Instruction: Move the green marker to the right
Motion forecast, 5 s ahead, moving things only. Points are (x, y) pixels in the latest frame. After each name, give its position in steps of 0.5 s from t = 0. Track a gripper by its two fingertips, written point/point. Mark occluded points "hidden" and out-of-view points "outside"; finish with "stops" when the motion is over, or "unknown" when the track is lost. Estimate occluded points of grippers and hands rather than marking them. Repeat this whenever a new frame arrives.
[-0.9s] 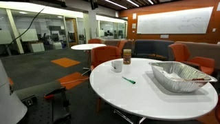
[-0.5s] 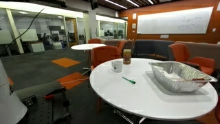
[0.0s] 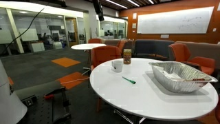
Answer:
green marker: (129, 80) (129, 80) (129, 80) (129, 80) (129, 80) (129, 80) (130, 79) (130, 78) (129, 79) (124, 83) (119, 88)
gripper: (102, 21)/(103, 21) (119, 47)/(123, 45) (124, 66)/(131, 63) (121, 70)/(131, 71) (126, 74)/(136, 74) (128, 77)/(137, 76) (131, 81)/(138, 79) (133, 81)/(135, 81) (133, 79)/(135, 78) (128, 81)/(130, 80) (121, 91)/(123, 89)

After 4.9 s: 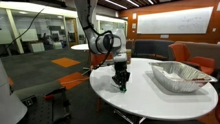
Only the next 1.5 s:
gripper: (122, 90)/(125, 89) (120, 88)/(125, 85) (116, 61)/(126, 58) (110, 46)/(120, 44)

